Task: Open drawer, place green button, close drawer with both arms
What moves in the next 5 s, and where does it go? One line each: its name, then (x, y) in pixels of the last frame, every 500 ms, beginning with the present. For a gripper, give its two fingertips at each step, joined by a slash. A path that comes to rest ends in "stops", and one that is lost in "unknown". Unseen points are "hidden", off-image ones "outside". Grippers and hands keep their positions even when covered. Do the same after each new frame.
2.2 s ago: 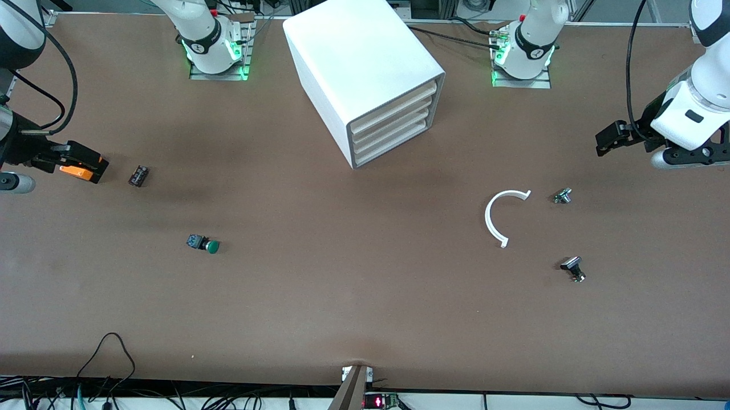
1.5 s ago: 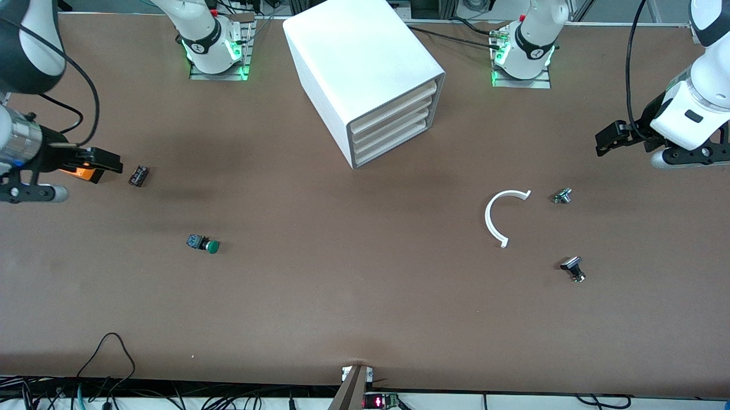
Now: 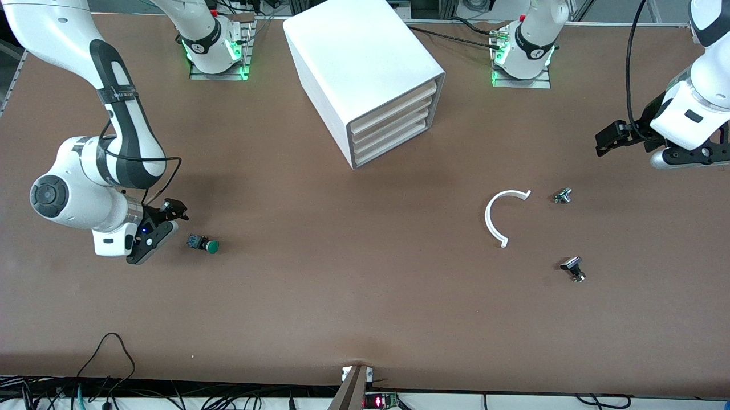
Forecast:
green push button: (203, 244) (203, 244) (203, 244) (203, 244) (204, 244) (199, 249) (195, 252) (207, 246) (229, 237) (251, 230) (268, 226)
robot's left gripper: (599, 152)/(643, 149) (599, 152)/(643, 149) (599, 152)/(643, 149) (599, 152)/(643, 149) (599, 152)/(643, 149) (598, 152)/(643, 149) (597, 152)/(642, 149) (555, 165)/(595, 166) (475, 165)/(502, 169) (413, 142)/(436, 145) (401, 138)/(417, 146)
robot's right gripper: (159, 241)/(184, 218) (170, 243)/(190, 217) (182, 246)/(199, 220) (184, 250)/(200, 224) (192, 245)/(199, 233) (190, 253)/(197, 241) (178, 253)/(188, 240) (201, 243)/(213, 231) (220, 234)/(233, 222) (239, 228)/(251, 215) (250, 225)/(261, 212)

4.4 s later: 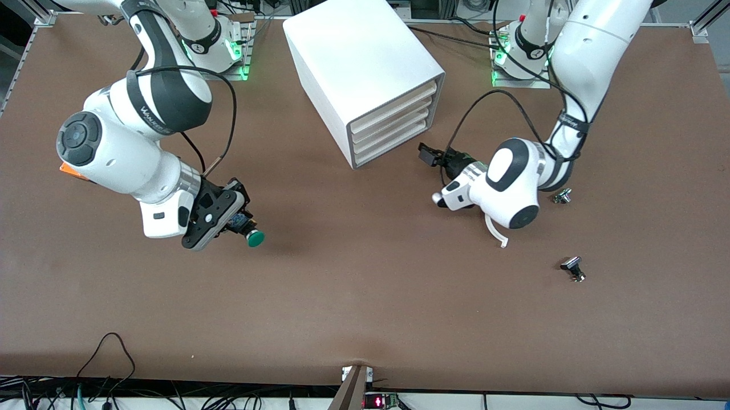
green push button: (248, 231) (264, 227) (280, 223) (294, 220) (315, 211) (329, 204) (375, 178) (405, 165) (414, 167) (414, 170) (411, 174)
white cabinet drawer: (374, 104) (374, 104) (374, 104) (374, 104) (380, 112) (403, 145) (410, 155) stops
robot's left gripper: (420, 145)/(444, 149) (403, 138)/(421, 145) (392, 131)/(407, 141) (387, 123)/(398, 130) (393, 130)/(396, 132) (425, 171)/(428, 172) (445, 184)/(453, 190) (511, 180)/(533, 193) (585, 158)/(622, 174) (611, 148)/(653, 161) (619, 148)/(663, 157)
robot's right gripper: (236, 230)/(248, 217) (245, 226)/(257, 213) (266, 223)/(276, 209) (279, 220)/(288, 206) (299, 211)/(307, 197) (307, 207)/(315, 193) (353, 185)/(358, 170) (384, 173)/(387, 158) (401, 176)/(402, 163) (397, 180)/(396, 168) (397, 184)/(396, 171)

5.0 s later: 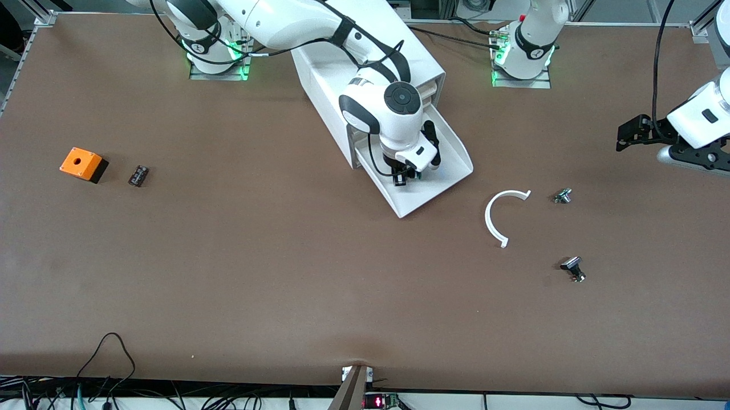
white cabinet drawer: (413, 159) (413, 159) (413, 159) (413, 159) (413, 159) (413, 159) (406, 149) (393, 131) (381, 113) (374, 104) (374, 104)
robot's left gripper: (619, 148)/(663, 157) (640, 152)/(686, 155) (599, 175)/(641, 181) (568, 183)/(607, 184) (540, 197)/(573, 194) (491, 213)/(520, 204) (441, 210)/(467, 199) (409, 183)/(435, 173) (390, 143)/(417, 137) (388, 143)/(415, 135) (467, 190)/(498, 187)
robot's right gripper: (396, 183)/(395, 171) (401, 191)/(400, 167) (383, 189)/(396, 159) (317, 205)/(349, 183) (282, 207)/(322, 203) (207, 207)/(248, 213) (141, 194)/(182, 204) (100, 193)/(144, 202) (59, 196)/(103, 199) (59, 191)/(104, 194) (47, 189)/(92, 193)

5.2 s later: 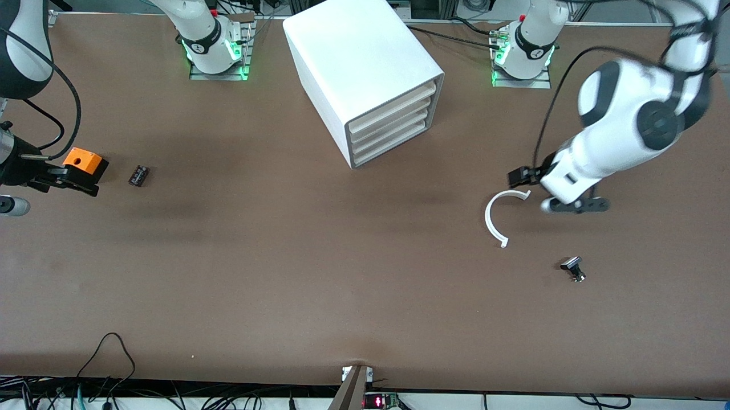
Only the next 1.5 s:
robot's left gripper: (510, 185)/(544, 185) (589, 143)/(629, 147) (601, 139)/(643, 140) (602, 137)/(644, 137)
robot's right gripper: (50, 188)/(94, 192) (55, 184)/(99, 187) (54, 163)/(98, 166) (60, 159)/(104, 162)

